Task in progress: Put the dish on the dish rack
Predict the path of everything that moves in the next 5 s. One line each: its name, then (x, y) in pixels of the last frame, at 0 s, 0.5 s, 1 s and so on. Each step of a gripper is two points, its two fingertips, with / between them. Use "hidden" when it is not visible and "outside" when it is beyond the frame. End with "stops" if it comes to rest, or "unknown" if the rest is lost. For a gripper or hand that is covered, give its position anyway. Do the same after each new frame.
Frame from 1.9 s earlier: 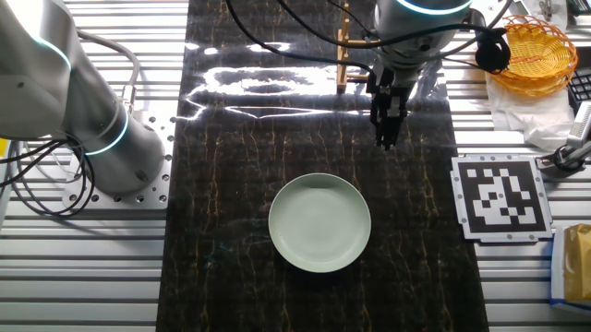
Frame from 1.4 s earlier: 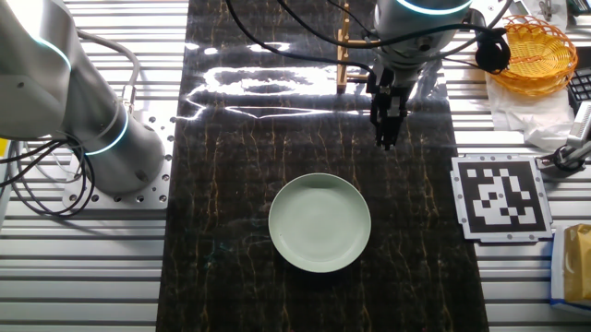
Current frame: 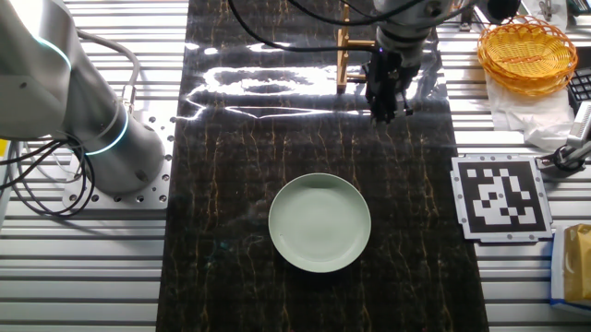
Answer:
gripper: (376, 124)/(376, 126) (369, 125)/(369, 125) (366, 125)/(366, 125) (348, 124)/(348, 124) (337, 124)/(337, 124) (338, 124)/(338, 124) (336, 124)/(336, 124) (337, 124)/(337, 124) (335, 129)/(335, 129) (323, 157)/(323, 157) (318, 164)/(319, 166)

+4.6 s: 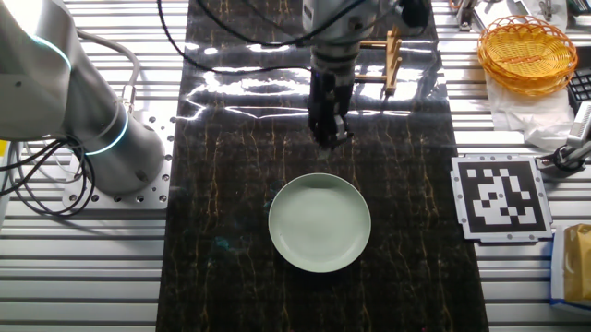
gripper: (321, 158)/(321, 158) (314, 164)/(317, 168) (307, 167)/(314, 180) (305, 166)/(311, 179) (306, 167)/(312, 179) (311, 169)/(318, 182) (319, 171)/(326, 184) (330, 169)/(337, 183) (331, 170)/(340, 188) (338, 178)/(339, 182) (341, 171)/(343, 178)

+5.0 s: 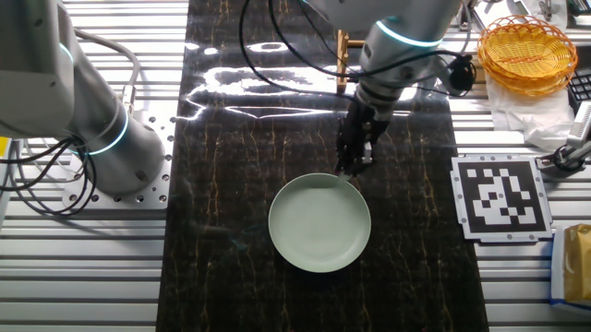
gripper: (341, 171)/(343, 178) (341, 166)/(343, 173) (335, 167)/(337, 174) (330, 171)/(331, 178) (327, 172)/(329, 179) (326, 174)/(327, 181) (326, 174)/(327, 181) (325, 174)/(327, 180) stops

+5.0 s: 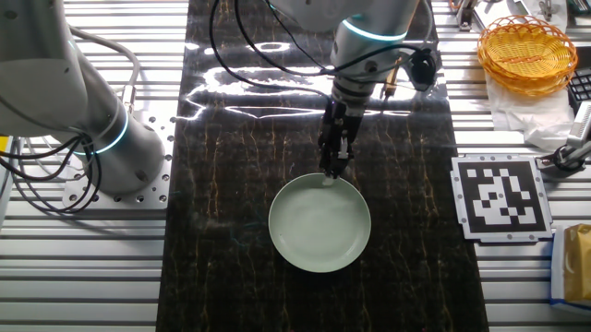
pale green dish: (319, 222) (319, 222) (319, 223) (319, 224) (326, 224) (335, 224) (344, 217) (355, 205) (370, 189) (377, 173) (383, 159)
gripper: (325, 169)/(328, 183) (325, 172)/(327, 182) (323, 178)/(325, 184) (323, 178)/(324, 185) (323, 181)/(323, 182) (326, 180)/(326, 181) (335, 171)/(335, 171) (345, 155)/(345, 156) (367, 136)/(367, 137) (377, 120)/(377, 121) (390, 104)/(390, 105)

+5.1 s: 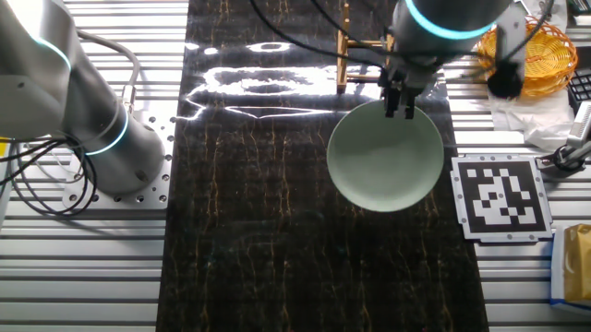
pale green dish: (385, 156) (384, 151) (383, 149) (389, 153) (403, 152) (414, 136) (421, 106) (425, 80) (414, 66) (409, 55) (411, 54)
gripper: (390, 101)/(389, 102) (392, 100)/(392, 101) (391, 99)/(391, 100) (390, 100)/(390, 100) (391, 100)/(391, 101) (400, 73)/(400, 74) (414, 39)/(415, 40) (413, 24)/(413, 25) (413, 3)/(413, 4) stops

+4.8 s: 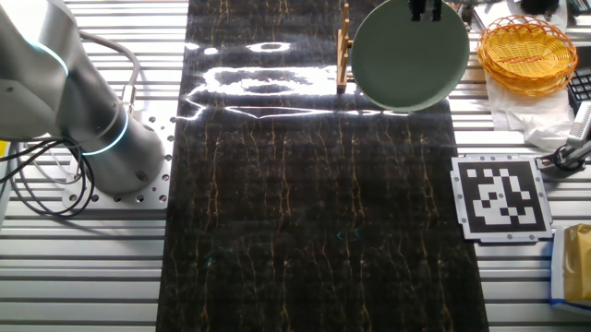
pale green dish: (410, 53) (412, 55) (413, 56) (415, 37) (410, 5) (405, 0) (404, 0) (402, 0) (399, 0) (397, 0) (394, 0)
gripper: outside outside/(412, 1) (411, 0)/(411, 1) outside outside outside outside outside outside outside outside

